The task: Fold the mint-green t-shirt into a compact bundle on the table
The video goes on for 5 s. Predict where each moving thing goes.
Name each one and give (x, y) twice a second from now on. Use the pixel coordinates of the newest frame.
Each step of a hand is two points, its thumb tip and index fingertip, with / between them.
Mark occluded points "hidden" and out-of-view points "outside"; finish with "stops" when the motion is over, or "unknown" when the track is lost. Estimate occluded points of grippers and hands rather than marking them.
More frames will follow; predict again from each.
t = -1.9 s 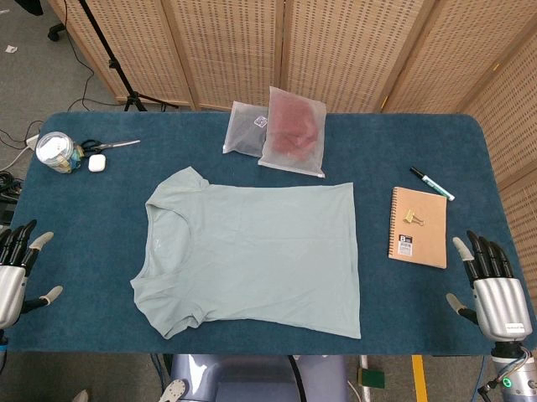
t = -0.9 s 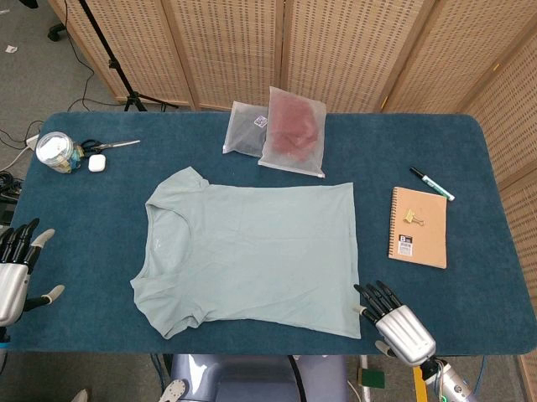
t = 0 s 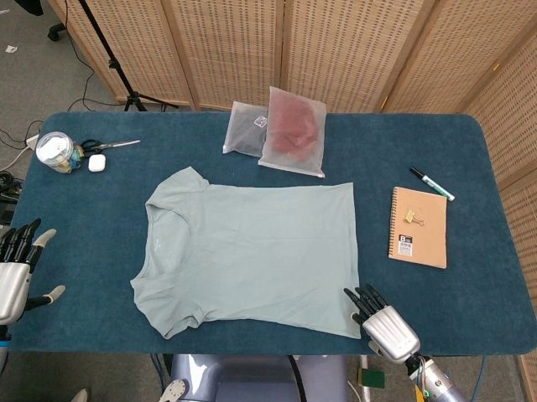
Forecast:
left robot hand: (64, 286)/(55, 230) (64, 286)/(56, 230) (65, 287)/(57, 231) (70, 288)/(63, 232) (99, 308)/(108, 261) (134, 325)/(144, 301) (152, 332)/(159, 317) (157, 329)/(163, 320) (158, 327)/(163, 323) (156, 327)/(160, 323) (152, 344)/(156, 339)
right robot hand: (369, 343)/(352, 318) (360, 340)/(345, 318) (356, 335)/(343, 318) (352, 331)/(343, 320) (352, 330)/(343, 320) (353, 329)/(344, 319) (354, 328)/(345, 318) (354, 327)/(346, 317) (354, 327)/(346, 317) (352, 328)/(344, 319) (343, 354)/(333, 348)

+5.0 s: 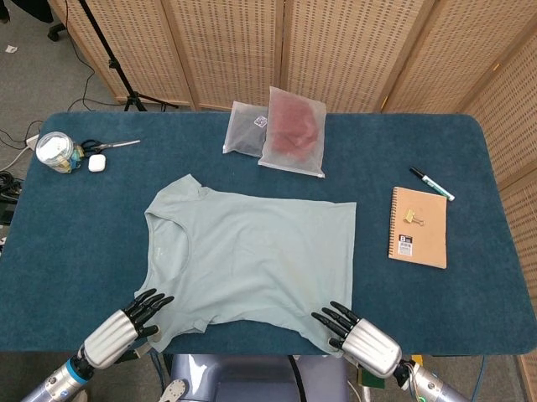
mint-green t-shirt: (247, 265) (248, 283) (248, 281) (248, 273) (247, 261) (246, 252) (247, 250) (248, 247) stops
left robot hand: (152, 344)/(156, 339) (144, 361)/(149, 356) (140, 346)/(144, 340) (137, 315)/(142, 309) (145, 268)/(150, 259) (156, 229)/(161, 221) (162, 219)/(166, 213) (161, 216)/(165, 210) (161, 214)/(165, 207) (156, 211)/(159, 204) (152, 209)/(154, 202)
right robot hand: (343, 354)/(333, 348) (345, 377)/(333, 370) (355, 355)/(345, 348) (363, 321)/(355, 314) (360, 278)/(353, 267) (351, 243)/(347, 232) (347, 234)/(343, 222) (352, 234)/(347, 222) (358, 245)/(347, 195) (393, 270)/(386, 213) (409, 282)/(405, 225)

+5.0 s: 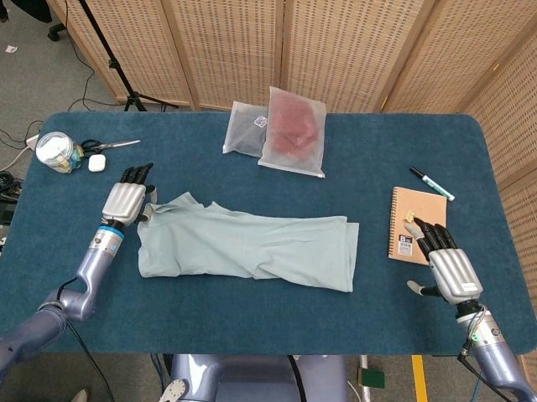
mint-green t-shirt: (245, 245) (245, 245) (245, 245) (245, 245) (245, 245) (246, 245) (247, 245) (247, 245) (247, 245) (237, 244) (191, 241)
left robot hand: (152, 209)/(154, 202) (158, 210)/(164, 168) (131, 240)/(144, 218) (136, 243)/(148, 225) (143, 243)/(155, 226) (148, 241)/(159, 226) (151, 238)/(159, 228) (152, 234)/(158, 227) (151, 232)/(156, 226) (135, 230)/(140, 224) (85, 227)/(89, 219)

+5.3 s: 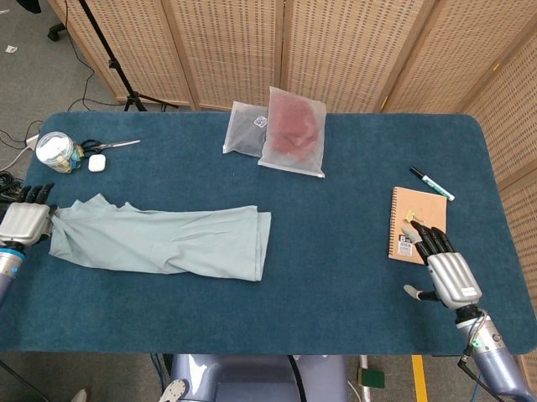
mint-green t-shirt: (159, 240) (140, 239) (158, 235) (181, 240) (190, 240) stops
left robot hand: (50, 224)/(54, 216) (33, 223)/(36, 214) (87, 208)/(95, 197) (168, 226)/(181, 213) (204, 242)/(215, 231) (216, 243)/(231, 225) (202, 237)/(228, 204) (192, 239)/(219, 206) (210, 249)/(238, 220) (223, 258)/(254, 228) (229, 261)/(260, 231)

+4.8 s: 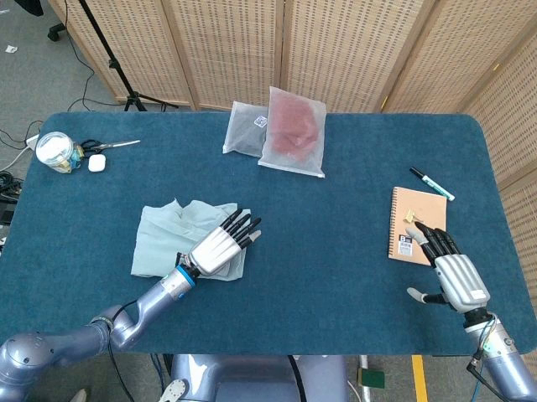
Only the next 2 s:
left robot hand: (230, 261)/(260, 232) (228, 260)/(259, 229) (202, 243)/(226, 207) (161, 232)/(174, 187) (128, 234)/(131, 184)

